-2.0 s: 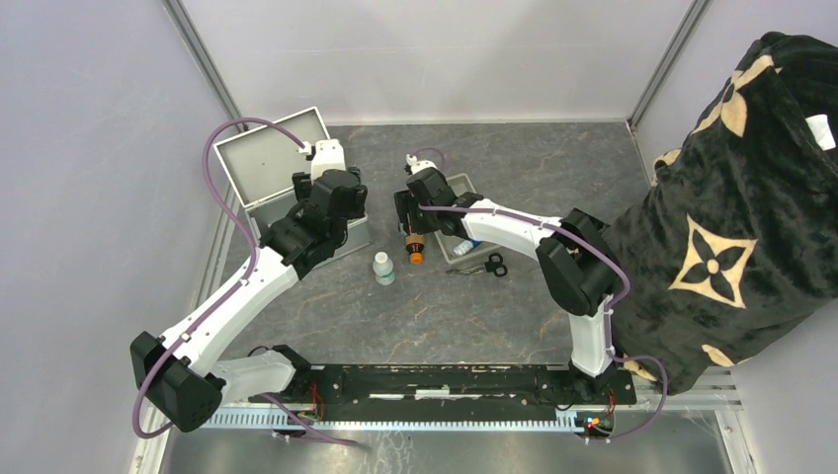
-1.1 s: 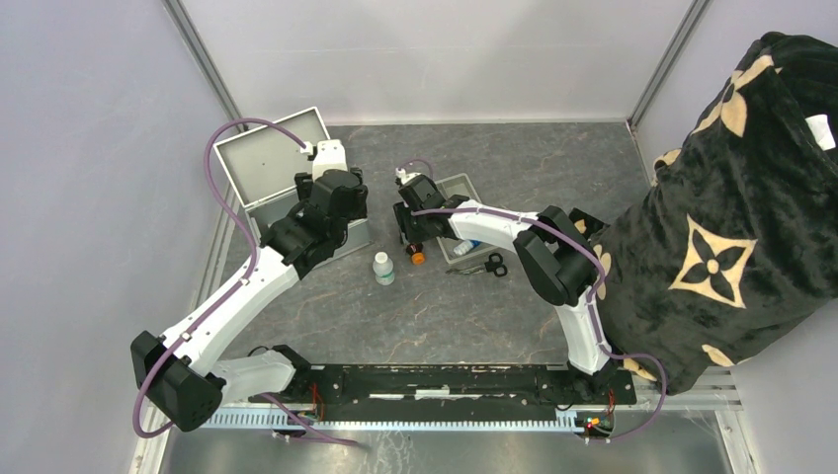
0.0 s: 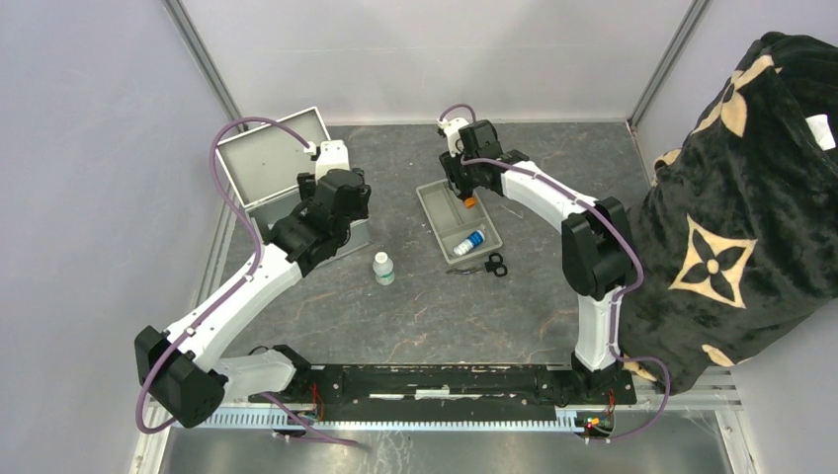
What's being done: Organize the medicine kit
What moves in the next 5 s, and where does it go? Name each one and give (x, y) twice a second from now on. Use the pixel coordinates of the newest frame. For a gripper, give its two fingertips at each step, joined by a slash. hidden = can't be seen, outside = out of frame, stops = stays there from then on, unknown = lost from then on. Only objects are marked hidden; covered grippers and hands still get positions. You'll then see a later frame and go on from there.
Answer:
robot's left gripper: (321, 198)/(354, 195) (322, 199)/(354, 196) (322, 199)/(354, 196) (323, 199)/(355, 196) (324, 201)/(356, 198) (346, 223)/(377, 225) (373, 250)/(402, 256) (364, 256)/(390, 261) (369, 258)/(388, 262) (376, 254)/(388, 256) (394, 232)/(404, 236)
robot's right gripper: (453, 185)/(464, 178) (454, 194)/(465, 187) (457, 195)/(468, 188) (457, 199)/(468, 192) (455, 193)/(469, 184) (455, 169)/(472, 160) (465, 189)/(483, 181) (467, 199)/(485, 191) (466, 205)/(484, 197) (467, 208)/(485, 200) (497, 200)/(521, 195)

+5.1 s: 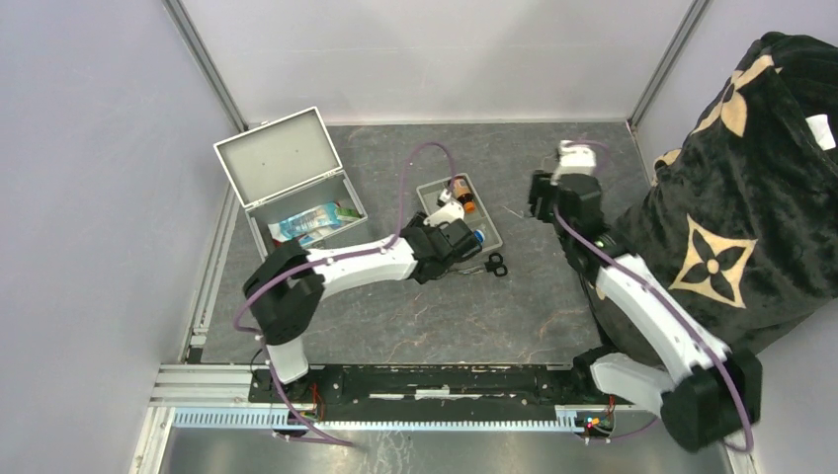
white bottle with green label: hidden (412, 259) (414, 262) (412, 266) (412, 266) (412, 266) (412, 266) (412, 266) (412, 265) (423, 242) (441, 202)
robot's left gripper: (397, 236)/(407, 242) (413, 250)/(419, 257) (417, 256)/(430, 270) (423, 254)/(444, 272) (373, 205)/(408, 210) (312, 190)/(345, 179) (293, 190)/(326, 176) (296, 192)/(328, 179) stops
robot's right gripper: (530, 193)/(558, 193) (568, 179)/(600, 185) (558, 184)/(590, 188) (550, 186)/(582, 189) (523, 192)/(554, 191) (415, 238)/(432, 221) (402, 266)/(414, 246) (404, 276)/(414, 257) (408, 273)/(416, 258) (403, 259)/(412, 248) (430, 200)/(443, 195)

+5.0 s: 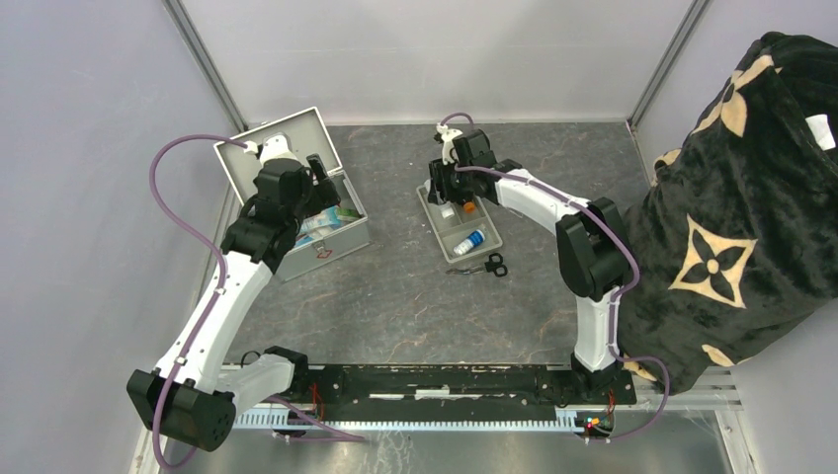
brown bottle with orange cap: (462, 195) (462, 195) (462, 195) (462, 195) (462, 195) (462, 195) (460, 191) (448, 176) stops
white bottle with green label: (443, 199) (440, 206) (440, 207) (436, 208) (435, 207) (435, 207) (433, 204) (423, 192) stops
gray divided tray: (458, 219) (458, 219) (458, 219) (458, 219) (458, 219) (458, 219) (455, 214) (447, 198) stops
small blue and white tube: (469, 242) (469, 242) (469, 242) (469, 242) (469, 242) (469, 242) (466, 238) (460, 222) (461, 220) (461, 220) hidden
robot's left gripper: (299, 197)/(331, 185) (299, 200)/(331, 187) (299, 200)/(331, 187) (301, 200)/(334, 188) (311, 203)/(343, 192) (324, 207)/(354, 197) stops
robot's right gripper: (430, 199)/(443, 195) (431, 207)/(445, 203) (430, 206)/(446, 202) (431, 200)/(449, 195) (478, 222)/(500, 216) (484, 261)/(501, 255) (472, 253)/(487, 248) (464, 232)/(484, 220) (481, 238)/(500, 229) (489, 251)/(508, 243) (498, 261)/(518, 253)

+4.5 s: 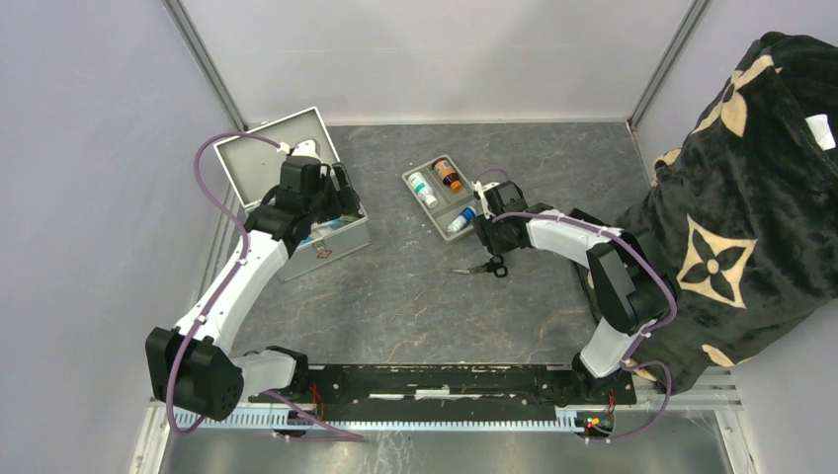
black-handled scissors: (484, 267) (482, 273) (480, 278) (477, 284) stops
robot's left gripper: (327, 207)/(357, 198) (330, 209)/(360, 200) (331, 209)/(361, 200) (330, 208)/(360, 200) (330, 208)/(360, 199) (330, 208)/(359, 199) (329, 208)/(359, 200) (329, 209)/(359, 200) (335, 210)/(364, 201) (393, 231)/(420, 229) (393, 231)/(420, 229)
robot's right gripper: (490, 251)/(509, 243) (499, 263)/(519, 255) (492, 280)/(511, 270) (461, 276)/(479, 265) (459, 277)/(476, 266) (462, 276)/(473, 269) (466, 275)/(471, 272) (467, 276)/(471, 273) (463, 270)/(466, 268) (459, 270)/(461, 269) (460, 277)/(471, 269)

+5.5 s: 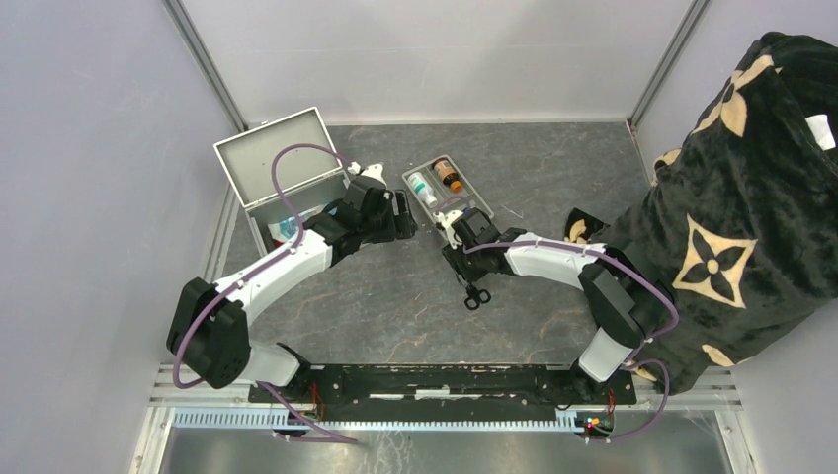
robot's left gripper: (387, 230)/(415, 226) (385, 230)/(413, 225) (405, 239)/(430, 234) (409, 243)/(434, 238) (407, 244)/(432, 238) (397, 241)/(424, 235) (389, 234)/(416, 228) (387, 236)/(415, 229) (387, 235)/(414, 228) (401, 238)/(427, 232) (412, 247)/(436, 242)

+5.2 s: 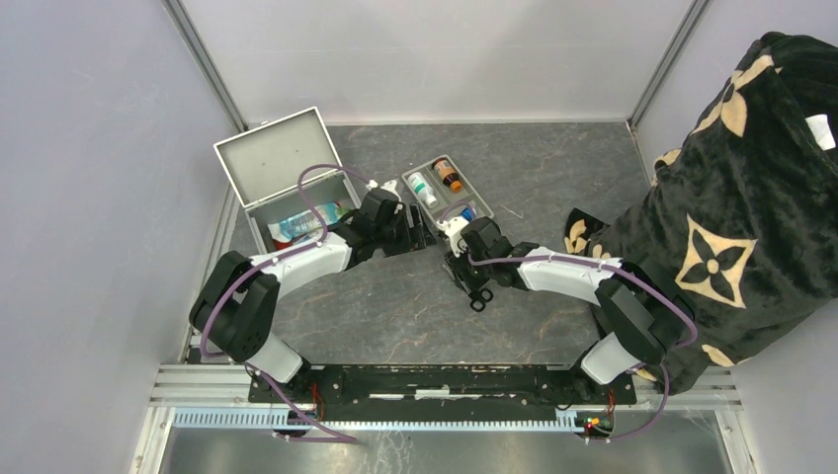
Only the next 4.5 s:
black-handled scissors: (473, 288) (473, 288) (474, 287) (473, 287) (472, 287) (468, 283) (463, 280) stops
robot's left gripper: (411, 247)/(435, 241) (391, 231)/(417, 224) (388, 232)/(414, 225) (388, 232)/(414, 225) (395, 236)/(421, 229) (413, 242)/(436, 237) (425, 245)/(446, 239) (436, 247)/(451, 241) (445, 246)/(452, 243) (448, 246)/(448, 246)
robot's right gripper: (456, 283)/(462, 278) (452, 285)/(461, 276) (457, 279)/(459, 276) (456, 277)/(458, 276) (455, 274)/(457, 272) (453, 270)/(455, 268) (448, 264)/(450, 263) stops

